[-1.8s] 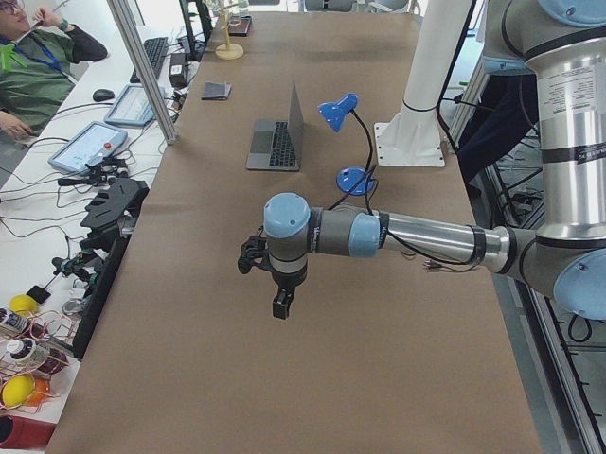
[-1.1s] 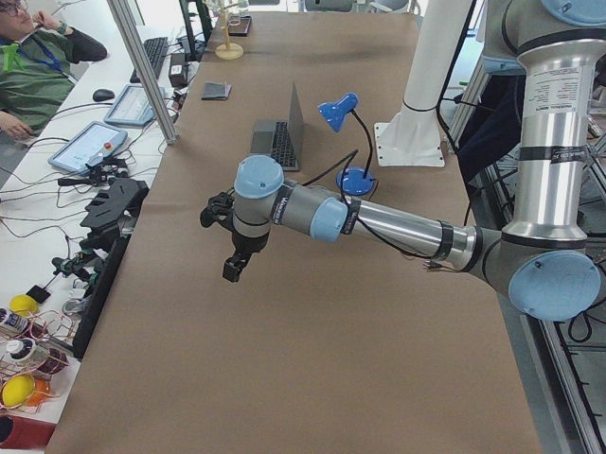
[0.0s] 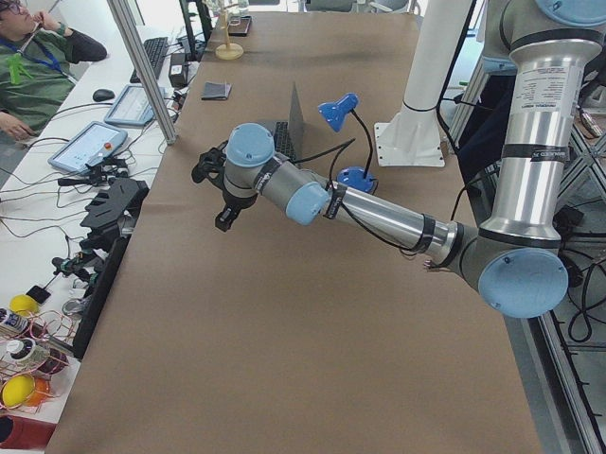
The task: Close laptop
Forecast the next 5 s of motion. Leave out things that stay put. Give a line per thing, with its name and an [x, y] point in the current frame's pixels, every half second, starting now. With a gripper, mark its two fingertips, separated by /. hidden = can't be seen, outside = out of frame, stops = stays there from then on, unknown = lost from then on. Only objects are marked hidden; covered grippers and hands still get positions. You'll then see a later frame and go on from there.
robot's left gripper: [226, 227]/[244, 204] [247, 189]/[253, 179] [271, 158]/[271, 158] [284, 137]/[284, 137] [287, 130]/[287, 130] [294, 126]/[294, 126] [297, 129]/[297, 129] [295, 129]/[295, 129] [294, 128]/[294, 128] [287, 127]/[287, 127] [276, 130]/[276, 130]
robot's right gripper: [309, 4]/[306, 0] [311, 15]/[311, 15] [317, 22]/[317, 22] [321, 36]/[321, 36] [320, 54]/[320, 54] [325, 71]/[325, 71] [321, 80]/[321, 80] [312, 87]/[312, 87] [302, 91]/[302, 91] [290, 91]/[290, 91] [278, 97]/[278, 97]

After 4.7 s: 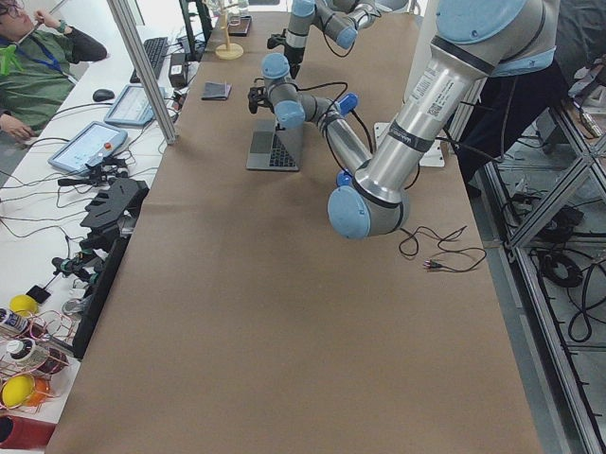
robot's left gripper: [283, 127]/[283, 127] [272, 132]/[272, 132] [261, 135]/[261, 135] [253, 142]/[253, 142] [250, 148]/[250, 148] [251, 154]/[251, 154] [252, 161]/[252, 161] [253, 158]/[253, 158] [254, 142]/[254, 141] [260, 143]/[264, 130] [249, 173]/[260, 155]
robot's right gripper: [286, 92]/[286, 92] [273, 100]/[273, 100] [267, 104]/[267, 104] [264, 108]/[264, 108] [260, 114]/[260, 114] [259, 118]/[259, 118] [260, 120]/[260, 120] [260, 120]/[260, 120] [253, 98]/[253, 98] [261, 65]/[264, 62] [287, 36]/[289, 27]

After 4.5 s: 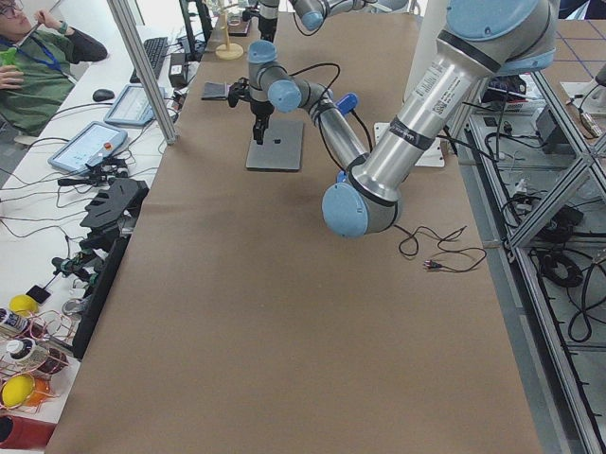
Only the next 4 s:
robot's left gripper: [260, 144]/[265, 130] [247, 176]/[260, 158] [243, 247]/[260, 224] [264, 314]/[275, 282] [273, 317]/[282, 284] [275, 312]/[285, 279] [280, 314]/[289, 282] stops
robot's right gripper: [262, 63]/[266, 60] [288, 35]/[290, 25] [310, 8]/outside [326, 2]/outside stops

